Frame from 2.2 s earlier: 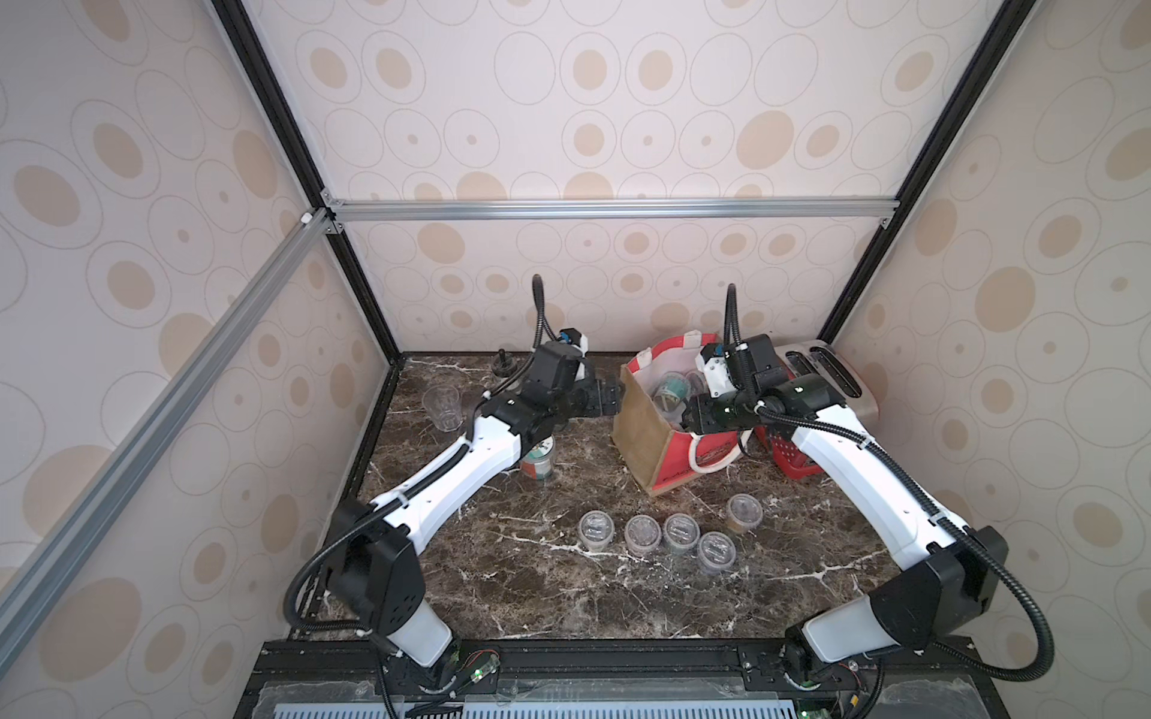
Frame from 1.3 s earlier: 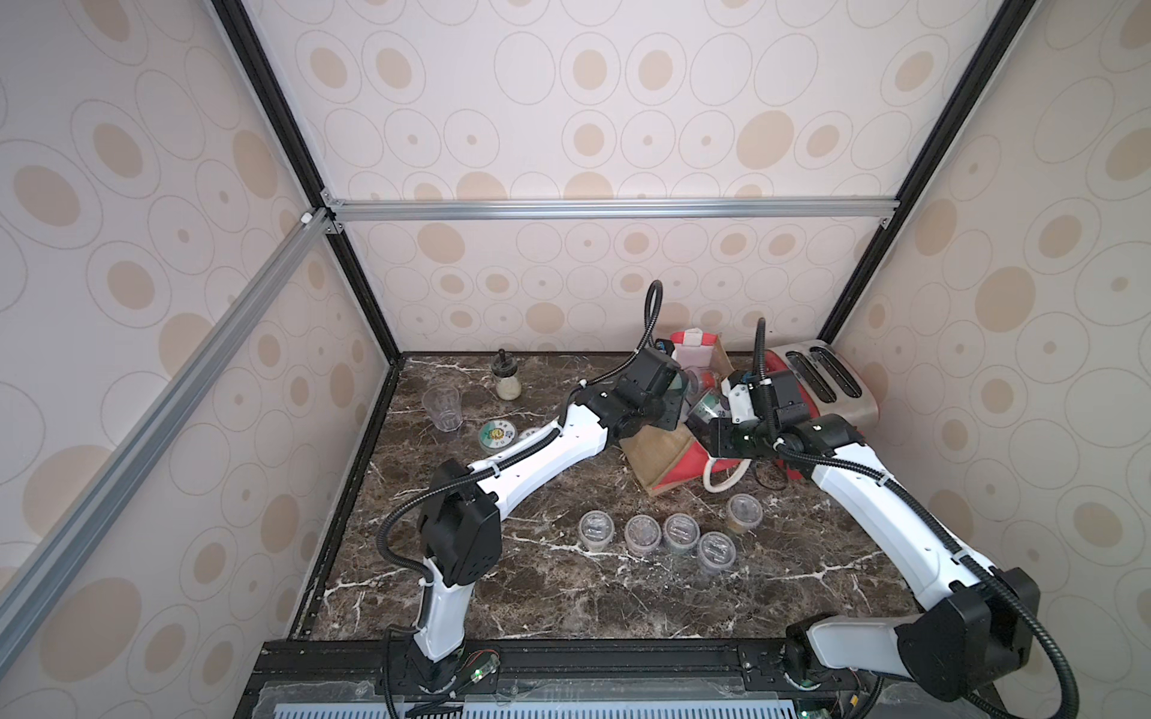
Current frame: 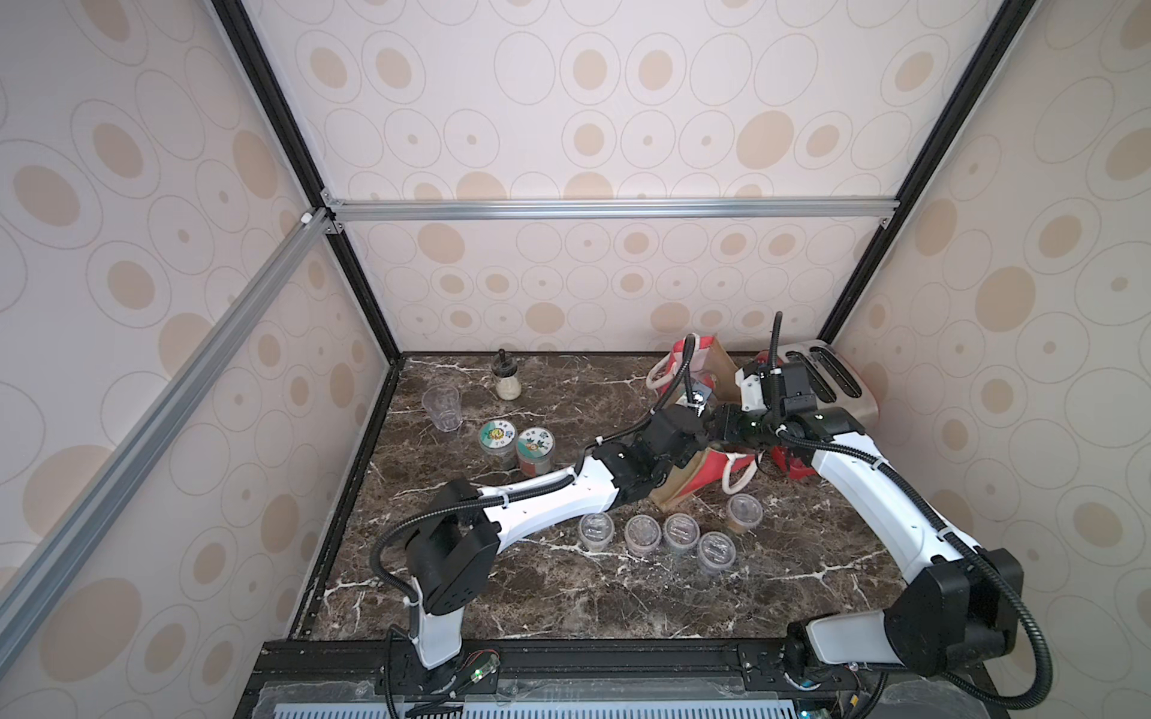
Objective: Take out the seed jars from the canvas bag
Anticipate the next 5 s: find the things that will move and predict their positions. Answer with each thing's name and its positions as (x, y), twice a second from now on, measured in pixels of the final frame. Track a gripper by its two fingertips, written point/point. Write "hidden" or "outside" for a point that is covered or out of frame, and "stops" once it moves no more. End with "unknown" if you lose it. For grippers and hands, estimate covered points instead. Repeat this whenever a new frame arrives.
small clear seed jar with teal label: (700, 386) (711, 383) (707, 400) (699, 404) (690, 409) (688, 411) (686, 412) (683, 409) (686, 401) (697, 387) (696, 380)
robot's left gripper: (678, 412)/(680, 414) (679, 385)/(681, 387) (674, 415)/(676, 417) (673, 422)/(675, 423) (668, 423)/(670, 424) (663, 423)/(665, 424) (660, 421)/(662, 423) (656, 418)/(658, 418) (650, 408)/(665, 413) (626, 383)/(674, 395) (614, 362)/(653, 368)
robot's right gripper: (705, 424)/(729, 430) (698, 439)/(717, 446) (708, 457)/(729, 465) (722, 407)/(754, 419) (695, 387)/(723, 397) (675, 393)/(701, 399) (672, 395)/(700, 398) (668, 398)/(695, 399) (672, 398)/(695, 400) (698, 372)/(722, 374) (690, 378)/(711, 372)

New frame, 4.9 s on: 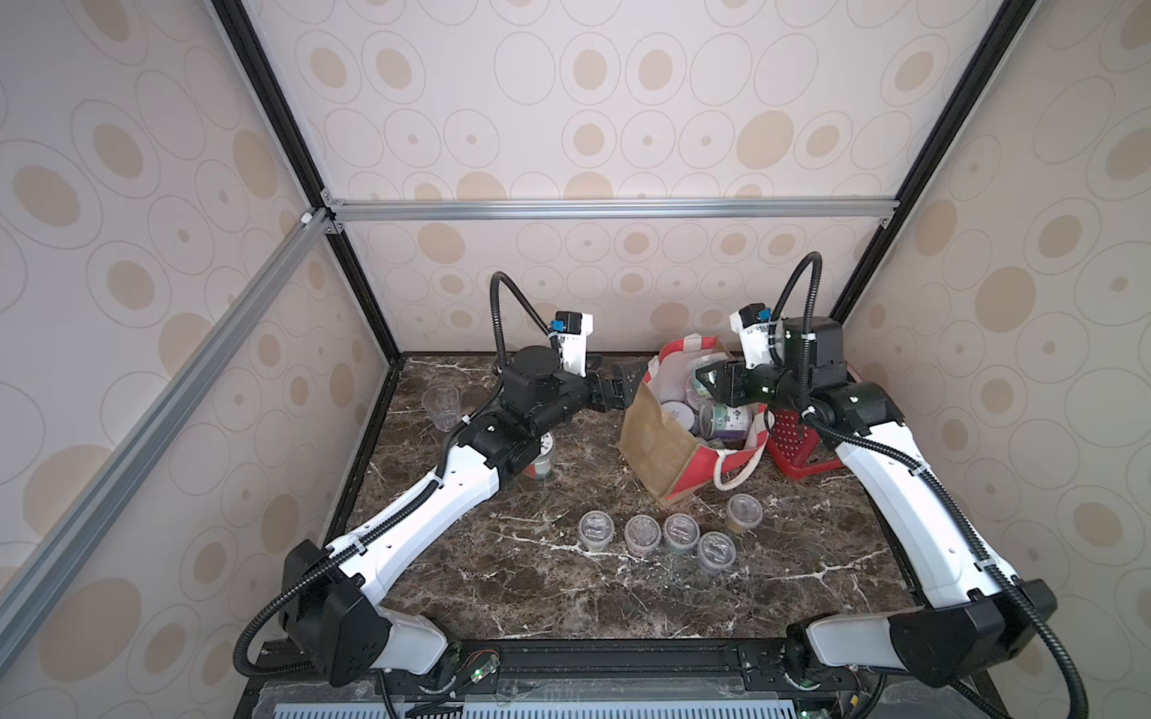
small clear seed jar with teal label: (705, 376) (666, 394) (660, 395) (651, 398) (617, 411) (589, 429) (586, 463) stops
robot's left gripper: (604, 360)/(647, 366) (650, 383)/(677, 383) (660, 388)/(678, 387) (658, 390)/(675, 389) (614, 393)/(640, 393) (563, 416)/(593, 418) (564, 445)/(602, 452) (573, 394)/(620, 401) (621, 357)/(666, 366) (627, 381)/(670, 393) (626, 380)/(669, 391)
robot's right gripper: (698, 373)/(720, 369) (666, 397)/(686, 385) (660, 406)/(679, 392) (654, 412)/(681, 392) (675, 411)/(717, 390) (682, 416)/(727, 401) (690, 415)/(736, 406) (720, 399)/(767, 403) (697, 384)/(736, 392) (689, 383)/(731, 386) (683, 379)/(723, 376)

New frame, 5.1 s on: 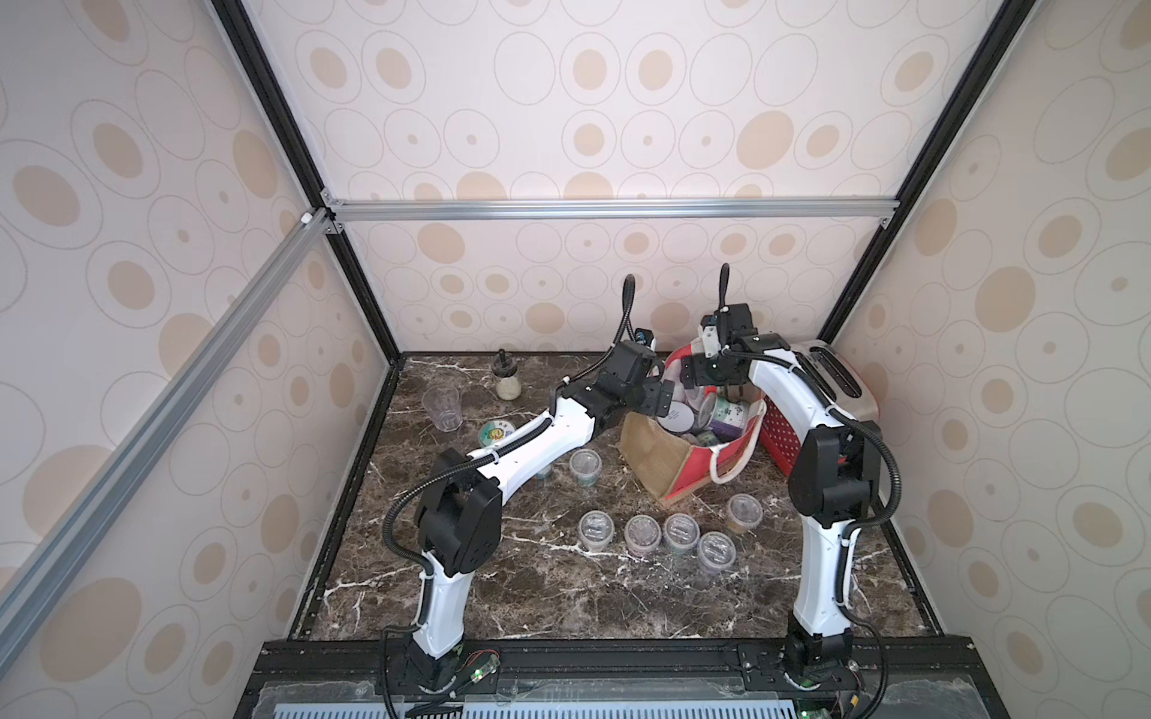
small clear seed jar with red label: (694, 390) (696, 385) (696, 356) (616, 424) (567, 483) (522, 538) (526, 543) (546, 526) stops
robot's left gripper: (626, 380)/(669, 391) (623, 379)/(667, 390) (575, 369)/(627, 376) (486, 385)/(542, 381) (474, 387)/(530, 381) (481, 394)/(537, 389) (487, 393)/(542, 388) (493, 393)/(548, 389) (500, 393)/(554, 390) (557, 376)/(606, 377) (622, 389)/(666, 394)
robot's right gripper: (681, 379)/(717, 376) (681, 375)/(708, 374) (689, 348)/(714, 352) (595, 421)/(615, 422) (518, 509)/(542, 506) (507, 526)/(532, 525) (512, 535)/(537, 533) (527, 520)/(559, 518) (539, 481)/(570, 476) (683, 399)/(707, 401) (698, 442)/(706, 443)

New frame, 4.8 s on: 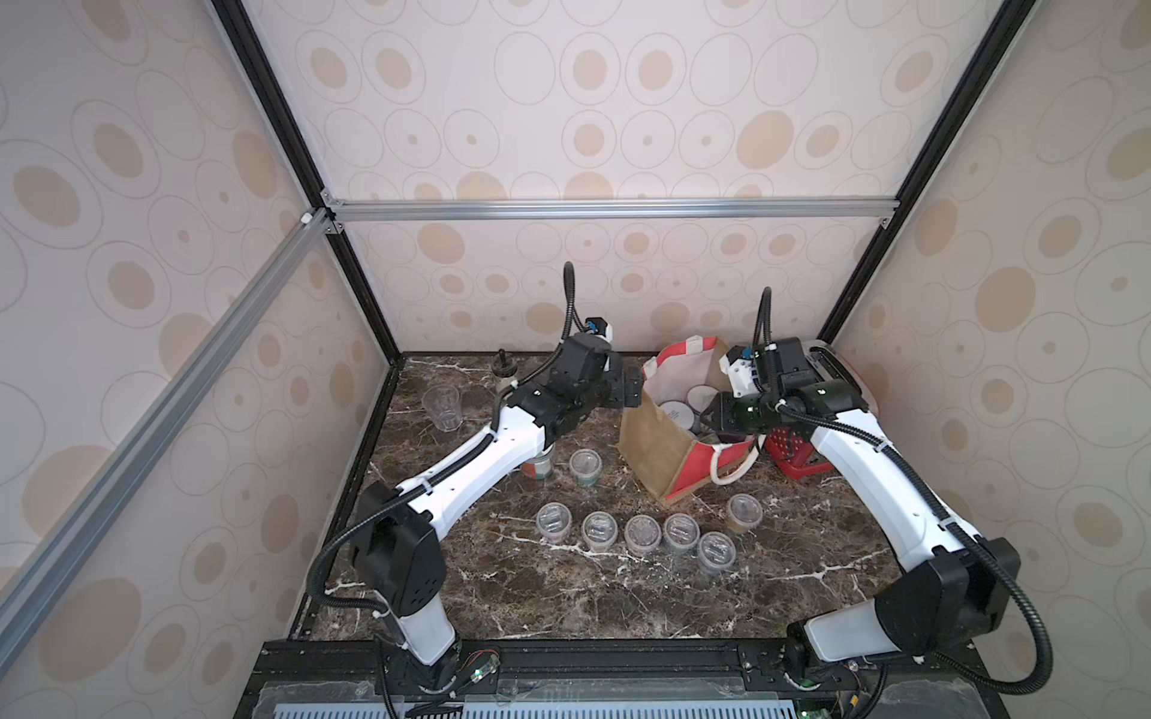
canvas bag with red trim: (694, 419) (692, 416) (697, 410) (707, 414) (716, 426) (715, 435) stops
large seed jar with purple and green label: (727, 417) (724, 414) (724, 407) (727, 414) (730, 432) stops
seed jar with white lid: (676, 417) (683, 413) (691, 405) (707, 401) (729, 401) (736, 405) stops
robot's left gripper: (596, 376)/(643, 378) (651, 400)/(670, 403) (669, 358)/(671, 359) (680, 406)/(682, 407) (696, 422)/(698, 424) (704, 432)/(706, 434) stops
robot's right gripper: (701, 418)/(712, 419) (698, 449)/(706, 449) (705, 414)/(718, 417) (713, 471)/(727, 474) (715, 481)/(731, 485) (714, 459)/(743, 470) (701, 463)/(731, 474) (718, 459)/(748, 467) (724, 441)/(760, 446) (727, 440)/(773, 444) (735, 435)/(783, 448)

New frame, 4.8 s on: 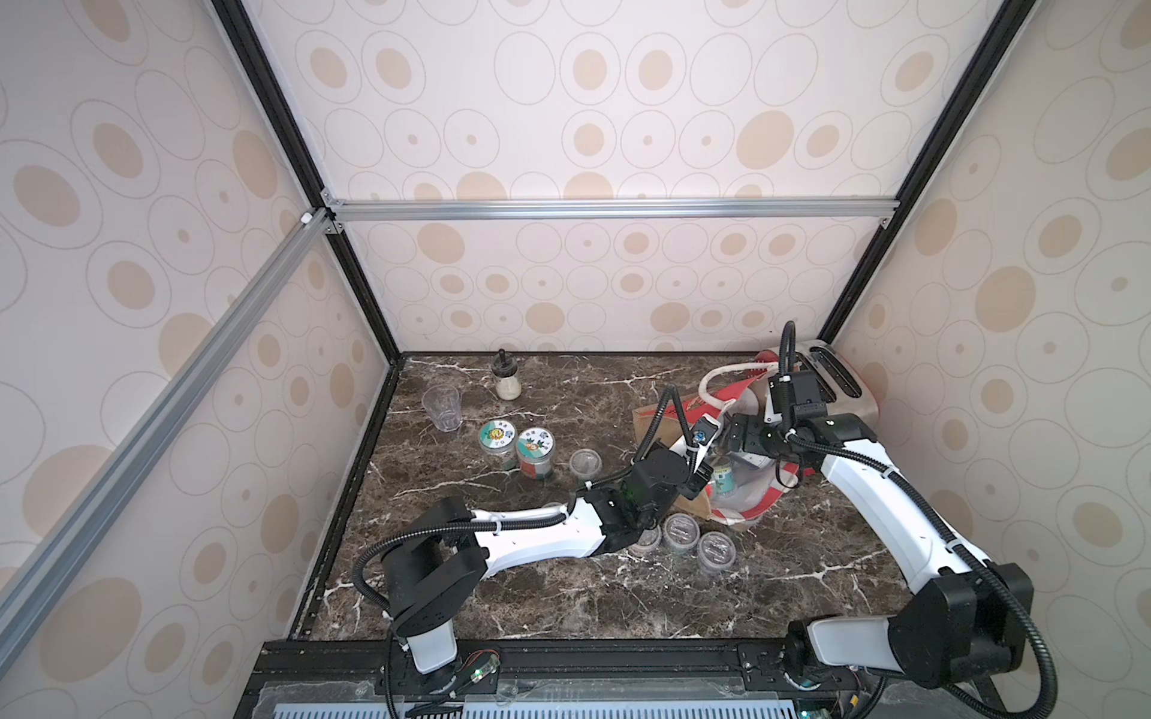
canvas bag with red trim: (718, 440) (718, 440) (718, 440) (720, 435) (711, 421) (695, 410) stops
large seed jar with purple and green label: (734, 439) (736, 435) (734, 433) (732, 426) (718, 420) (674, 435) (601, 465) (525, 490) (493, 493) (490, 488) (497, 503)
seed jar with white lid: (741, 408) (741, 408) (741, 408) (735, 404) (720, 397) stops
robot's left gripper: (701, 437)/(703, 439) (701, 436)/(704, 438) (702, 436)/(704, 438) (697, 431)/(699, 432) (669, 397)/(677, 400) (619, 379)/(661, 386) (497, 368)/(543, 361) (426, 374)/(476, 361) (415, 381)/(467, 367) stops
robot's right gripper: (732, 435)/(780, 445) (743, 435)/(790, 453) (726, 433)/(767, 454) (726, 429)/(761, 446) (715, 409)/(750, 416) (680, 434)/(713, 419) (607, 486)/(634, 441) (522, 521)/(532, 474) (483, 520)/(483, 481) (488, 509)/(484, 476) (498, 540)/(493, 497)

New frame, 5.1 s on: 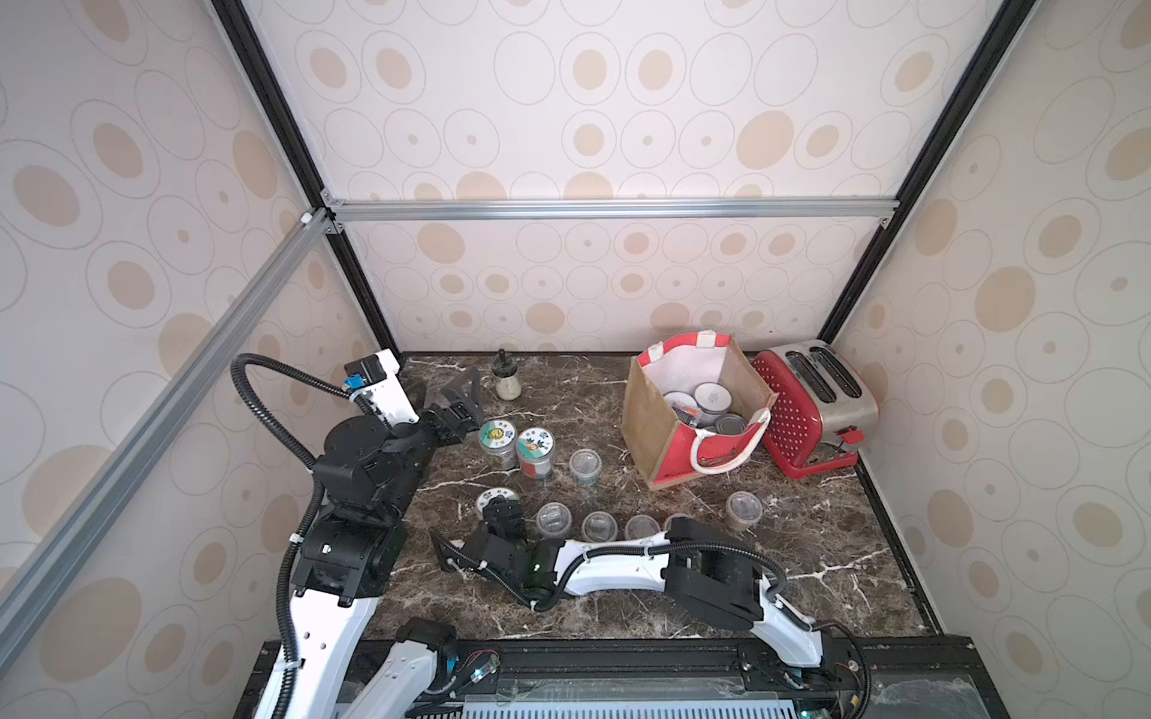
large seed jar with purple and green label: (498, 507) (508, 507) (514, 508) (514, 512) (514, 515) (514, 517) (523, 510) (545, 493) (567, 475) stops
robot's left gripper: (425, 383)/(475, 369) (446, 383)/(493, 369) (451, 393)/(496, 378) (466, 476)/(510, 460) (483, 507)/(527, 495) (491, 517)/(533, 509) (491, 528)/(530, 520) (508, 494)/(547, 492) (547, 470)/(584, 483) (558, 469)/(595, 486) (561, 471)/(598, 488)
robot's right gripper: (499, 544)/(494, 501) (488, 570)/(498, 511) (507, 570)/(526, 521) (562, 485)/(600, 464) (572, 484)/(608, 467) (577, 479)/(613, 463) (577, 479)/(613, 464) (569, 471)/(604, 466) (570, 448)/(599, 453) (559, 453)/(582, 460) (551, 470)/(573, 472)

